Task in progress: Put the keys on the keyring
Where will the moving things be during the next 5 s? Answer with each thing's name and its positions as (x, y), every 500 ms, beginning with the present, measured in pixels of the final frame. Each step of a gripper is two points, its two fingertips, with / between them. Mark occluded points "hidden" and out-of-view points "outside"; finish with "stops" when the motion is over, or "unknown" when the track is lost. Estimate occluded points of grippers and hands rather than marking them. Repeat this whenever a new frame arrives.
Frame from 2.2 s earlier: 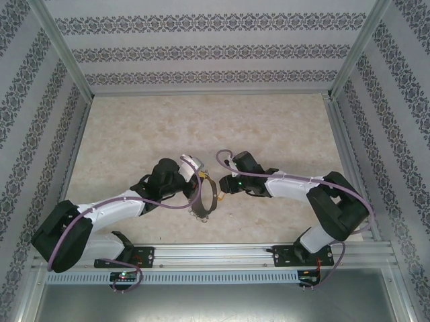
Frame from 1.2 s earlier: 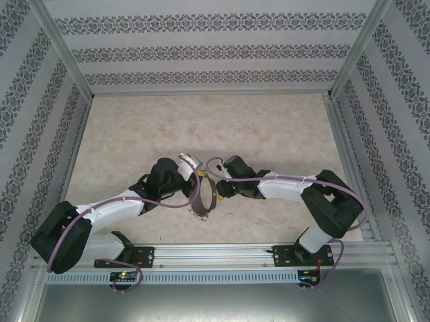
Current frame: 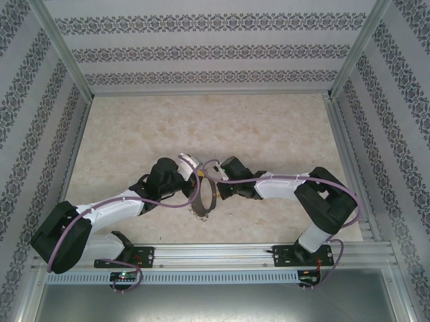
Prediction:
large metal ring with small keyrings: (204, 198) (205, 197) (206, 197) (211, 194) (213, 195) stops
key with yellow tag: (222, 195) (228, 189) (233, 185) (232, 184) (230, 181) (229, 181) (229, 181) (231, 181) (232, 180) (231, 179) (229, 178)
robot's left gripper: (203, 175)/(203, 175) (205, 175)/(205, 175) (209, 176)/(209, 176) (217, 174)/(217, 174) (221, 177)/(221, 177) stops
robot's right gripper: (221, 186)/(221, 186) (231, 179)/(231, 179) (236, 179)/(236, 179) (233, 177)/(233, 177) (231, 174)/(231, 174) (227, 176)/(228, 176) (225, 175)/(225, 175) (224, 176)/(224, 176) (231, 173)/(231, 173) stops

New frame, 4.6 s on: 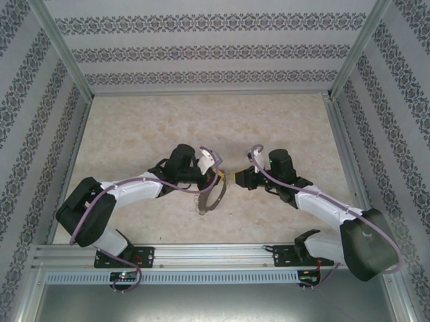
large metal ring with small keyrings: (212, 193) (214, 192) (214, 193) (215, 193) (214, 195) (217, 188) (221, 181) stops
key with yellow tag: (231, 178) (229, 178) (228, 179) (227, 179) (227, 180) (226, 174) (225, 168) stops
robot's left gripper: (223, 177)/(223, 177) (224, 175)/(224, 175) (224, 176)/(224, 176) (224, 176)/(224, 176) (224, 177)/(224, 177) (224, 177)/(224, 177) (216, 159)/(220, 165) (216, 155)/(219, 162) (219, 156)/(221, 162) (221, 160)/(222, 165) (223, 163)/(223, 164)
robot's right gripper: (233, 175)/(236, 174) (229, 176)/(232, 174) (226, 173)/(229, 171) (226, 173)/(228, 172) (225, 176)/(227, 175) (226, 176)/(226, 176) (226, 162)/(226, 162) (221, 159)/(221, 159) stops

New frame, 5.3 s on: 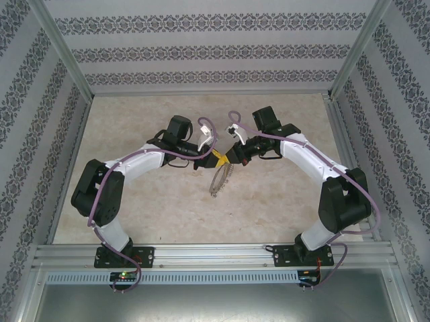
large metal ring with small keyrings: (222, 178) (221, 174) (223, 172) stops
robot's right gripper: (223, 159)/(223, 158) (232, 155)/(236, 153) (232, 152)/(236, 151) (226, 152)/(229, 150) (229, 158)/(231, 156) (229, 160)/(229, 160) (224, 167)/(224, 167) (234, 155)/(237, 153) (227, 153)/(229, 151) (225, 154)/(227, 153) (225, 155)/(227, 153)

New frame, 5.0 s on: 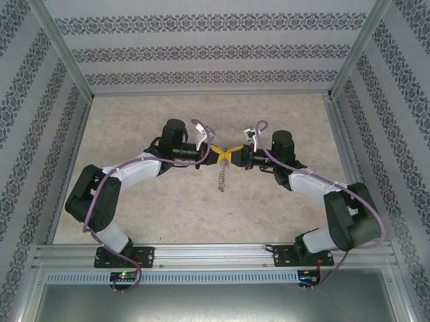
large metal ring with small keyrings: (223, 170) (226, 168) (223, 170) (224, 166) (219, 161) (223, 166) (223, 169) stops
key with yellow tag: (227, 161) (227, 161) (227, 161) (227, 156) (223, 153) (226, 157) stops
robot's left gripper: (224, 155)/(224, 156) (224, 155)/(224, 156) (224, 156)/(224, 156) (221, 149)/(223, 153) (217, 139)/(218, 143) (213, 146)/(213, 150) (216, 147)/(216, 150) (220, 150)/(219, 153) (221, 151)/(220, 155) (221, 152)/(221, 153) (223, 155)/(223, 155)
robot's right gripper: (225, 155)/(227, 153) (226, 158)/(227, 156) (227, 156)/(228, 155) (230, 151)/(230, 151) (219, 147)/(219, 147) (225, 152)/(225, 151) (224, 153)/(224, 153) (225, 154)/(225, 153) (224, 153)/(224, 153) (225, 154)/(225, 154) (226, 156)/(226, 156)

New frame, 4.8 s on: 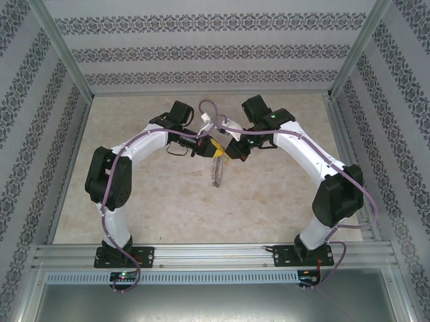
robot's right gripper: (226, 154)/(226, 154) (232, 149)/(237, 144) (235, 153)/(240, 150) (229, 149)/(232, 146) (229, 150)/(229, 149) (232, 154)/(232, 154) (228, 155)/(231, 151) (225, 154)/(226, 152) (223, 160)/(224, 160) (235, 155)/(240, 152) (229, 148)/(233, 145)

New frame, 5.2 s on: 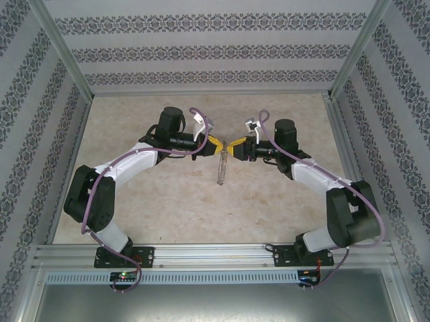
key with yellow tag: (226, 152) (224, 154) (225, 151) (227, 147) (229, 143) (229, 148) (227, 150) (226, 151) (226, 150) (229, 153) (230, 152)
robot's left gripper: (222, 147)/(222, 147) (222, 147)/(222, 147) (222, 147)/(222, 147) (221, 146)/(222, 148) (219, 131)/(219, 136) (219, 139)/(219, 144) (221, 142)/(220, 146) (223, 145)/(223, 148) stops
robot's right gripper: (227, 149)/(230, 146) (224, 149)/(225, 147) (223, 149)/(224, 147) (223, 148)/(223, 148) (228, 136)/(228, 136) (229, 143)/(229, 143) (226, 145)/(226, 145) (225, 144)/(225, 144) (225, 145)/(225, 143) (237, 146)/(242, 142) (233, 146)/(236, 143)

